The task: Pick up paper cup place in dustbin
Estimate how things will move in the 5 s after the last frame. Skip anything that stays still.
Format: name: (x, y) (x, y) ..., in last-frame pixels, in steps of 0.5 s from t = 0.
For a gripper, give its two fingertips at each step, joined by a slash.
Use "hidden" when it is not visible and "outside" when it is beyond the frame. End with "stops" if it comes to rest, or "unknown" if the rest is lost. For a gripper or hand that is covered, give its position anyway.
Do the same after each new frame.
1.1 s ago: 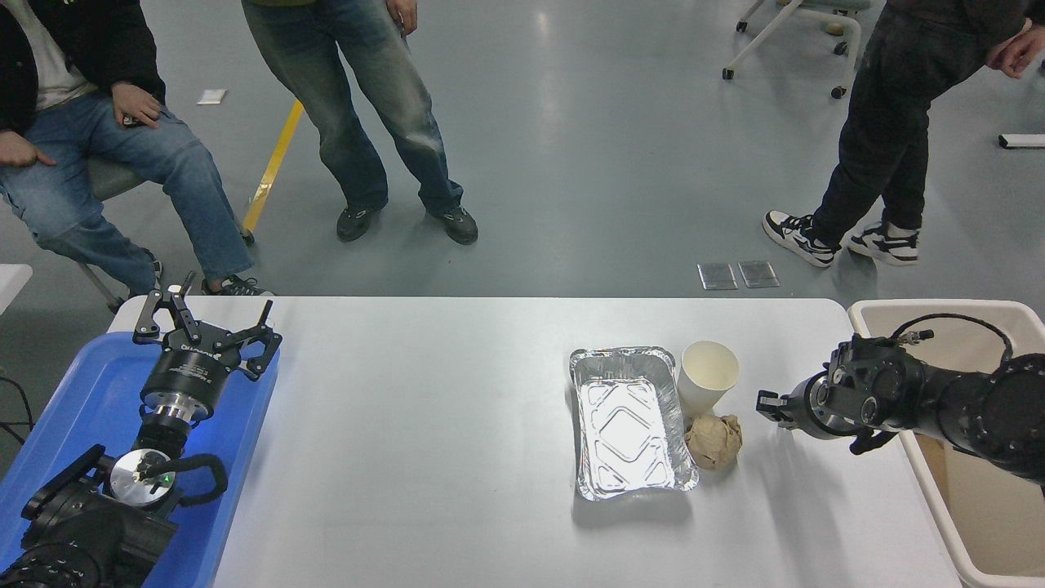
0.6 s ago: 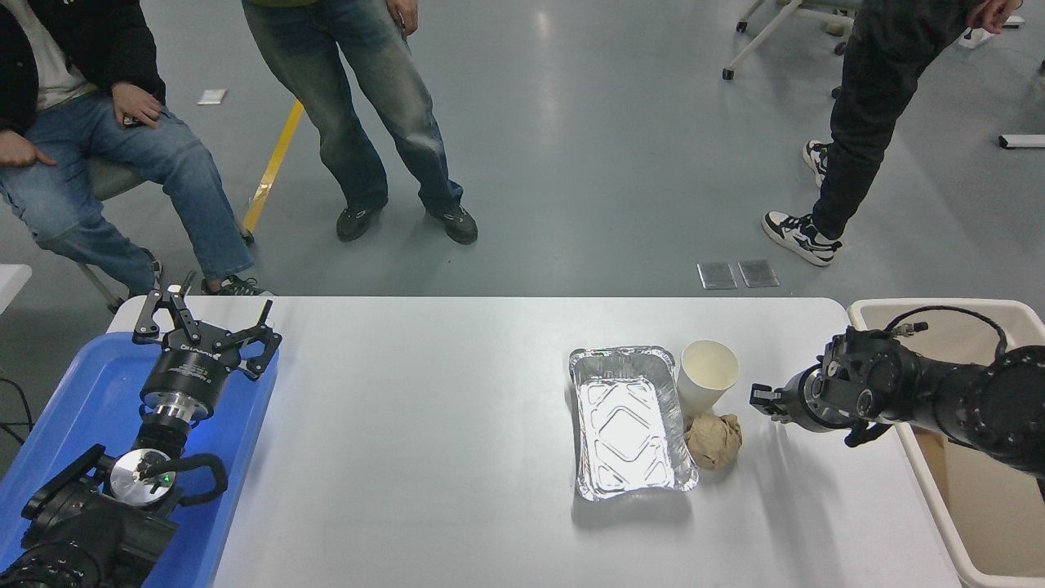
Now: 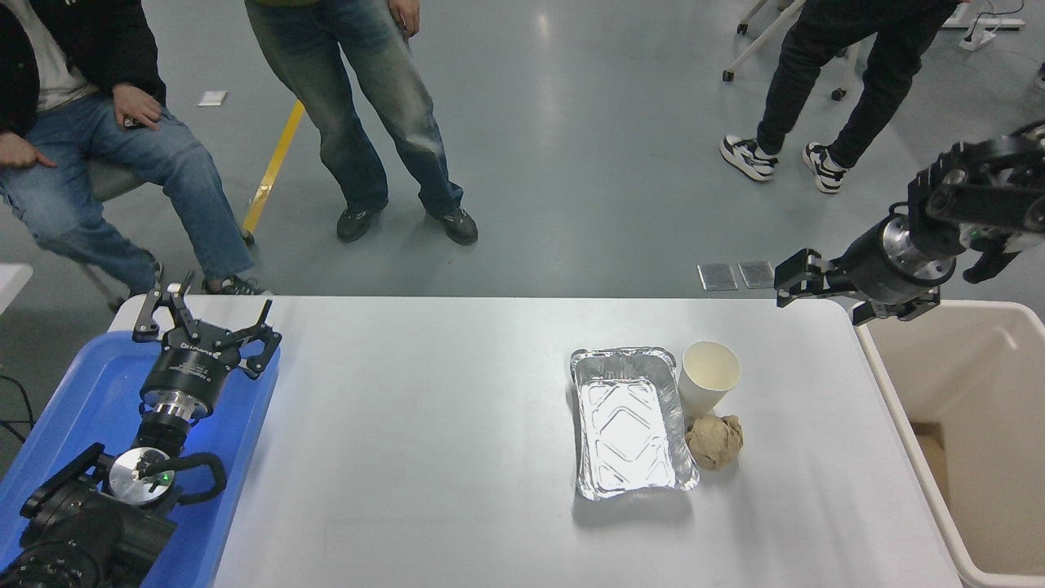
white paper cup: (705, 377) (705, 377) (705, 377) (705, 377) (705, 377) (705, 377) (706, 378) (712, 374) (728, 334) (767, 255) (809, 234)
robot's right gripper: (786, 319)/(856, 336) (748, 308)/(832, 312) (730, 341)/(824, 334) (724, 347)/(814, 343) (725, 330)/(796, 323) (712, 361)/(774, 354) (736, 375)/(743, 375) (735, 380)/(735, 380) (765, 321)/(765, 321) (808, 235)/(808, 235) (842, 215)/(842, 215)

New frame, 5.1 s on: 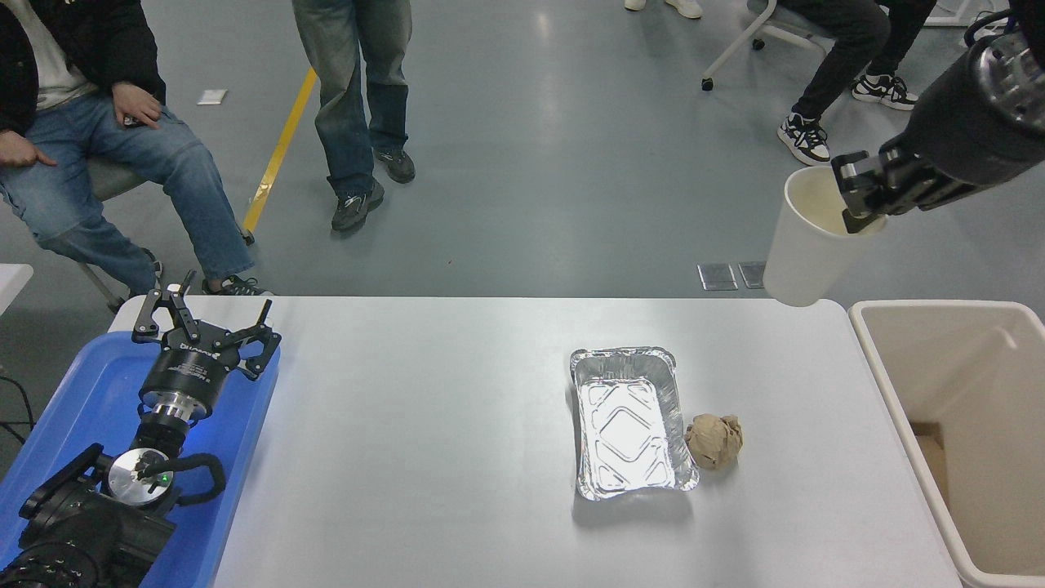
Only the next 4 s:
white paper cup: (820, 234) (941, 278) (1035, 338) (1021, 403) (988, 448) hidden hidden hidden hidden
robot's right gripper: (862, 221)/(862, 221) (1007, 251)/(1007, 251) outside outside (976, 443)/outside (983, 395)/outside (880, 333)/(965, 338) (716, 365)/(804, 356) (632, 356)/(729, 350)

